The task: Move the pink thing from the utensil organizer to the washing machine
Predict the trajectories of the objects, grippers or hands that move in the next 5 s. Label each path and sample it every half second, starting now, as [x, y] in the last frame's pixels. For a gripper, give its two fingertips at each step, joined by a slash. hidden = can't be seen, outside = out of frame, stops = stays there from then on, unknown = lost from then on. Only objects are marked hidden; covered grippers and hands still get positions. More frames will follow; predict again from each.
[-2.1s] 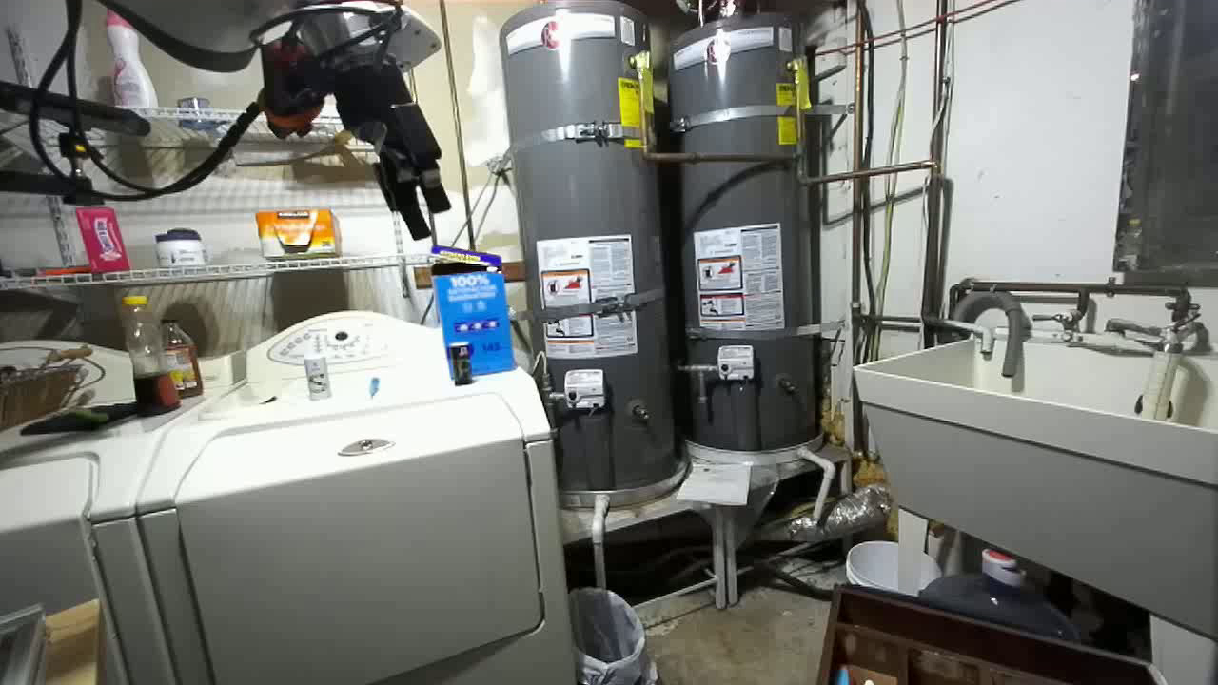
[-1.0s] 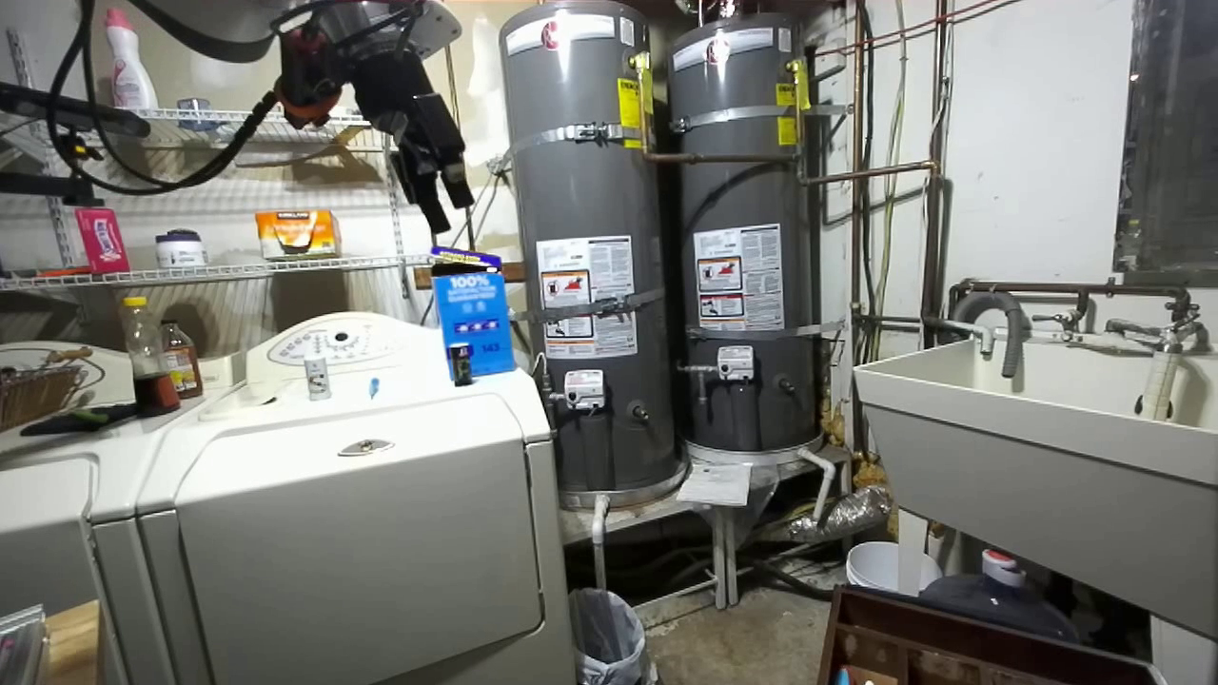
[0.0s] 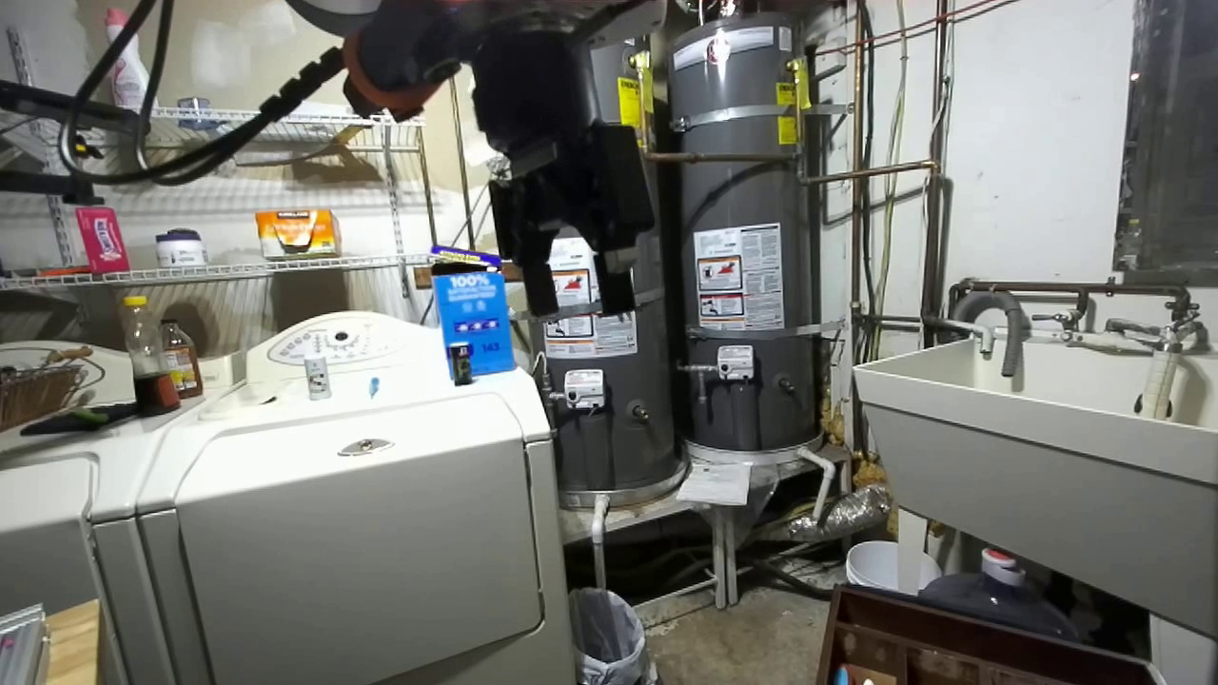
gripper: [618, 314]/[549, 316] [636, 324]/[564, 324] [642, 321]/[570, 322] [802, 300]/[679, 319] [930, 429]/[793, 425] [946, 470]/[816, 462] [985, 573]/[843, 548] outside/[911, 657] outside/[978, 683] outside outside

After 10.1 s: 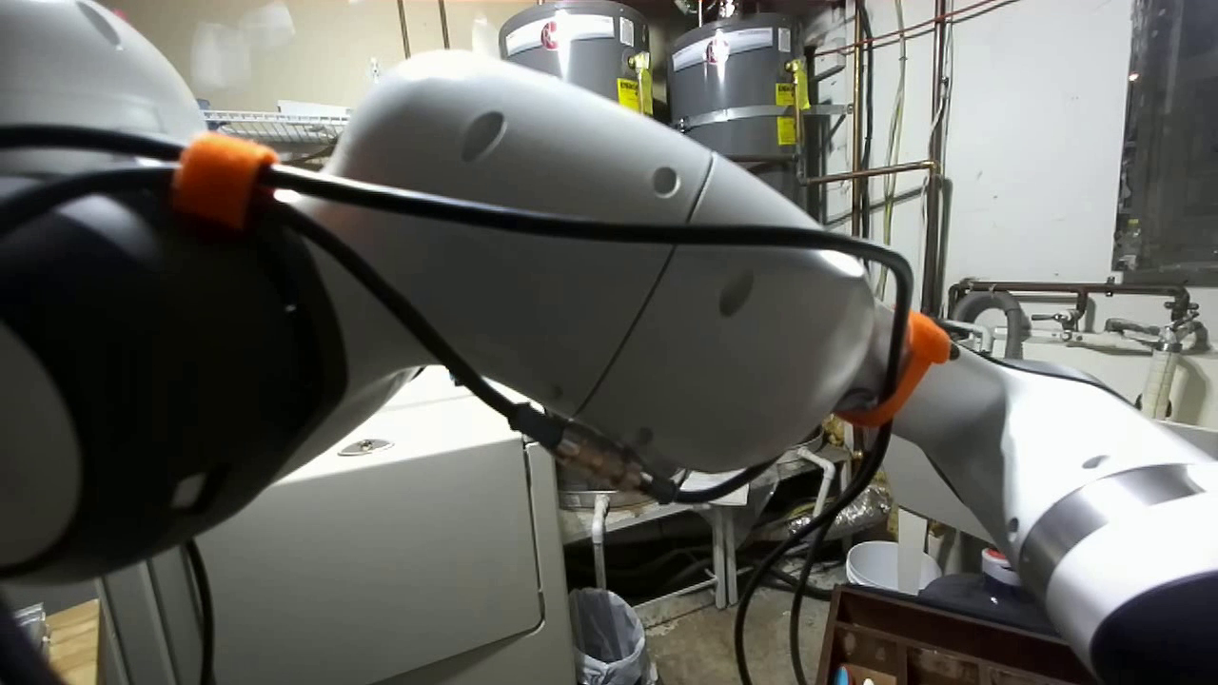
pink utensil: hidden hidden hidden hidden hidden hidden hidden hidden hidden [977, 548] [792, 485]
gripper: outside outside outside outside outside outside outside outside outside [974, 541]/[963, 544] [790, 473]/[783, 476]

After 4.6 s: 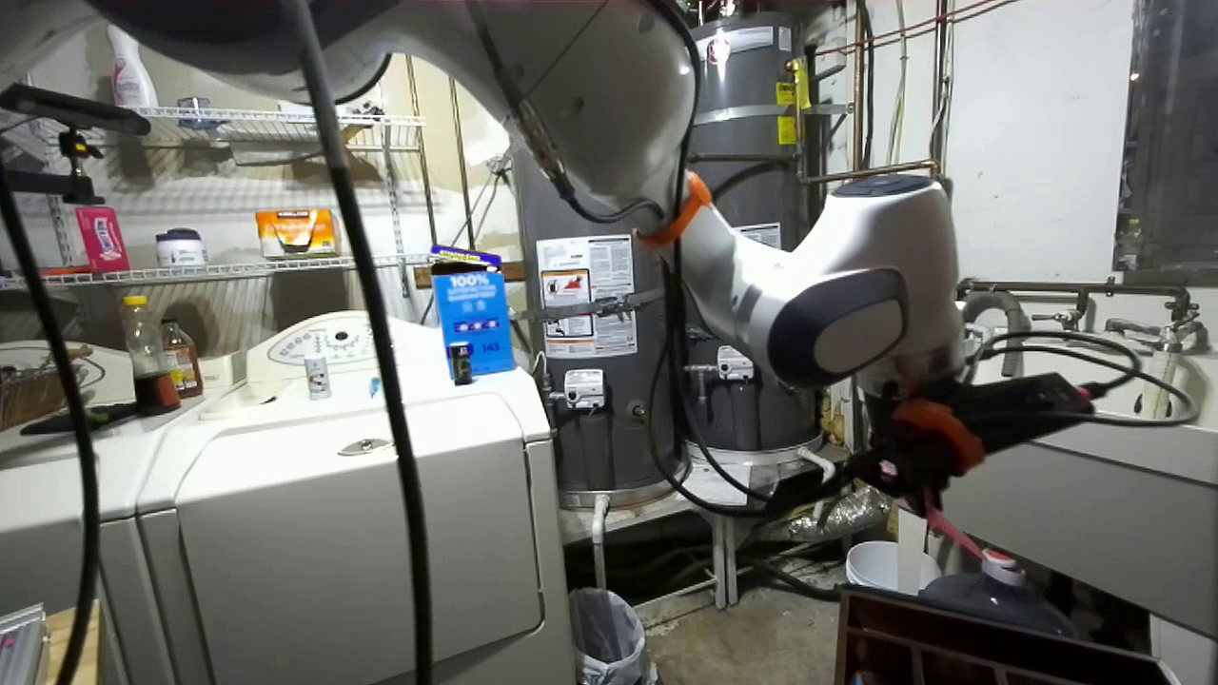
pink utensil: [934, 518] [756, 477] [679, 486] [632, 460] [592, 421] [536, 387] [498, 368] [500, 363] [495, 360] [491, 359] [512, 361]
gripper: [934, 513]/[924, 516] [761, 475]/[754, 478] [667, 487]/[662, 491] [669, 488]/[664, 492] [622, 423]/[618, 426] [539, 381]/[536, 384] [498, 357]/[496, 359] [510, 356]/[508, 359] [499, 353]/[497, 356] [494, 352]/[493, 355] [514, 356]/[513, 358]

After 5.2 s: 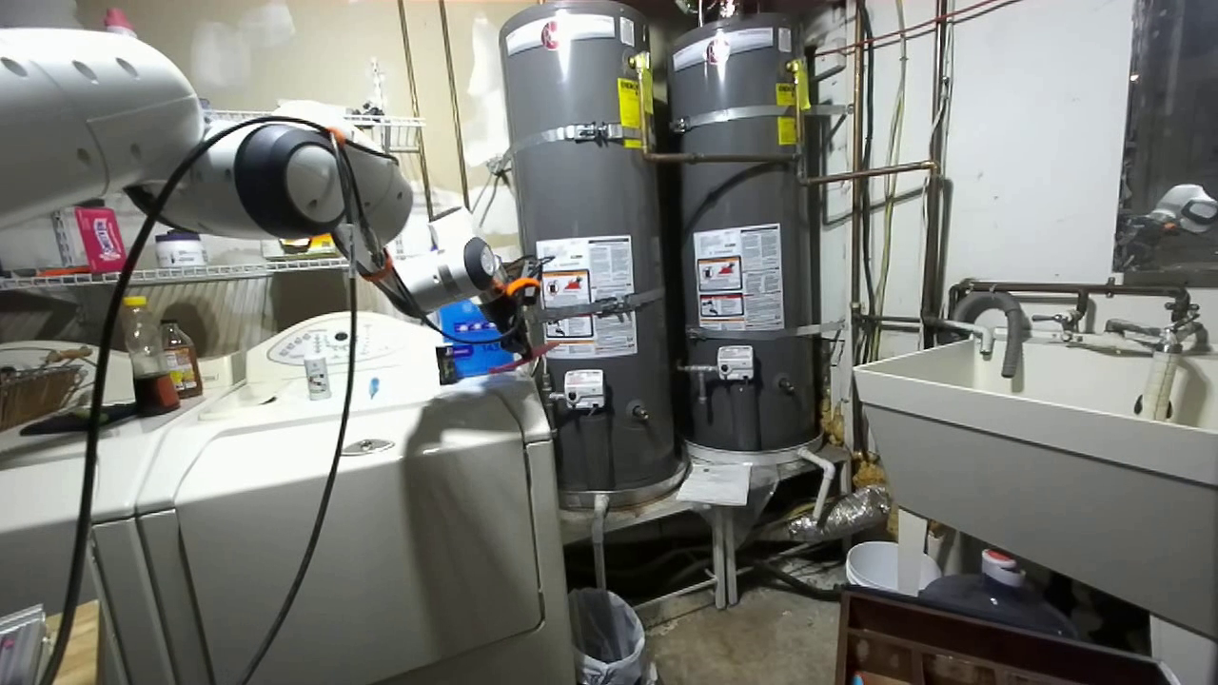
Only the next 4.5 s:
pink utensil: [523, 362] [519, 357] [495, 346] [460, 332] [466, 324] [471, 342] [474, 347] [472, 353] [467, 373] [472, 377]
gripper: [527, 355]/[527, 358] [526, 347]/[526, 350] [490, 334]/[491, 338] [461, 319]/[461, 322] [470, 314]/[470, 318] [474, 331]/[474, 335] [471, 341]/[471, 344] [468, 341]/[467, 345] [462, 353]/[459, 364] [465, 342]/[457, 367]

